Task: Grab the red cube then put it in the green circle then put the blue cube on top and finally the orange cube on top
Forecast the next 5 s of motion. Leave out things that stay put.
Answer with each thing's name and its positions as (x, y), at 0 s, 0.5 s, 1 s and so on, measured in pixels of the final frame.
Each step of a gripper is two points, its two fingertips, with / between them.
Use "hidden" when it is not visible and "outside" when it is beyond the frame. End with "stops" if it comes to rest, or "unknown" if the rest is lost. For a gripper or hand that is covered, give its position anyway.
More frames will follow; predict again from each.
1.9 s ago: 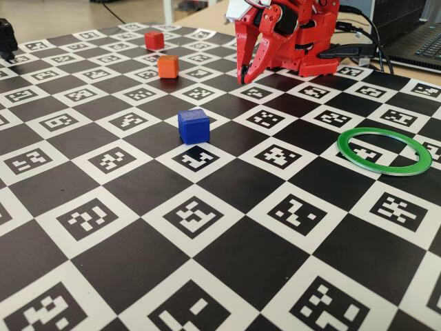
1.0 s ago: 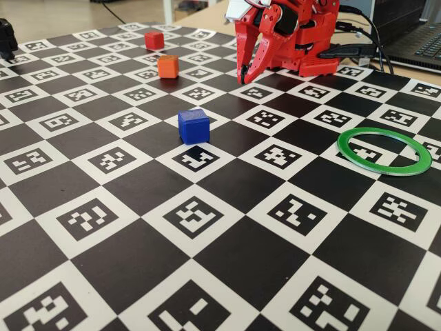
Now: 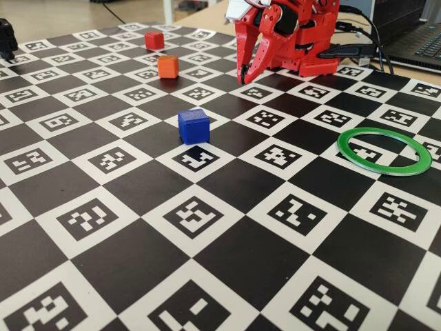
red robot gripper: (247, 83)/(240, 83) (247, 83)/(240, 83) (247, 83)/(240, 83) (247, 83)/(240, 83) (247, 83)/(241, 84) outside outside outside outside outside (140, 23)/(164, 20)

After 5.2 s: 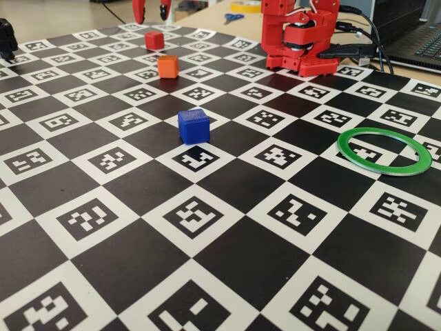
red cube: (154, 41) (154, 41) (154, 41) (155, 41) (156, 40) (158, 20) (160, 3) hidden (215, 3) (301, 29) (386, 58)
red robot gripper: (140, 23)/(164, 20) (139, 39)/(164, 34) (142, 46)/(166, 40) (146, 49)/(167, 43) (152, 48)/(167, 43) (153, 28)/(170, 24) (154, 12)/(172, 8) outside (218, 13)/(234, 8) (308, 44)/(314, 35) (398, 78)/(394, 64)

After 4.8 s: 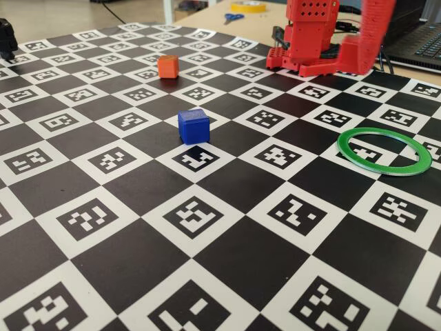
red cube: (353, 56) (415, 67) (400, 97) (387, 122) (386, 130) (386, 135) (387, 136) stops
red robot gripper: (362, 74)/(362, 61) (430, 87)/(423, 74) (408, 118)/(408, 104) (392, 143)/(395, 128) (391, 151)/(395, 136) (390, 156)/(394, 141) (388, 160)/(396, 141) (377, 163)/(393, 140) (373, 152)/(390, 129) (390, 93)/(400, 73) (324, 33)/(341, 23)

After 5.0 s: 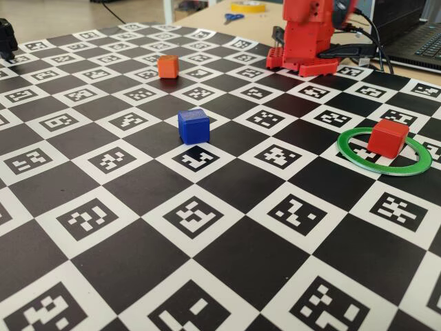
blue cube: (194, 127) (194, 127) (194, 127) (192, 127) (191, 127) (190, 127) (192, 115) (211, 76) (276, 28) (358, 25) (420, 41)
red robot gripper: (324, 33)/(341, 23) (204, 61)/(255, 59) (157, 101)/(218, 98) (156, 120)/(214, 117) (157, 135)/(210, 132) (164, 135)/(207, 132) (171, 123)/(208, 120) (189, 84)/(227, 81) (256, 37)/(292, 34) (342, 34)/(367, 31) (410, 51)/(420, 44)

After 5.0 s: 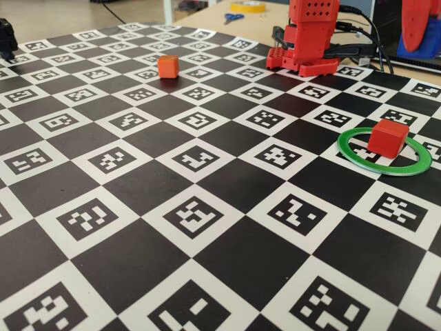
blue cube: (420, 41) (406, 78) (396, 99) (400, 106) (403, 110) (399, 112) stops
red robot gripper: (410, 51)/(420, 44) (395, 90)/(408, 80) (382, 112)/(398, 100) (390, 120)/(403, 108) (393, 124)/(405, 111) (388, 125)/(401, 112) (380, 129)/(398, 112) (375, 121)/(396, 103) (335, 82)/(364, 67) (226, 24)/(273, 23) outside

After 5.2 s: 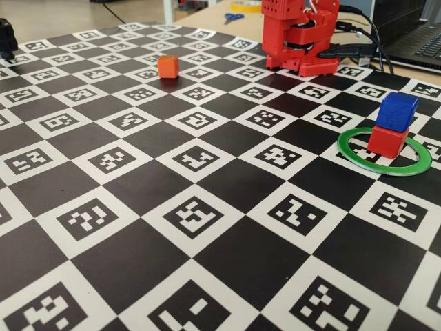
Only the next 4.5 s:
orange cube: (168, 67) (168, 67) (168, 67) (168, 67) (168, 67) (170, 67) (171, 56) (209, 38) (272, 19) (336, 25)
red robot gripper: outside outside outside (147, 57)/(188, 62) (150, 67)/(185, 70) (157, 71)/(184, 72) (157, 60)/(185, 62) (195, 43)/(224, 43) (259, 26)/(288, 24) (323, 35)/(347, 29)

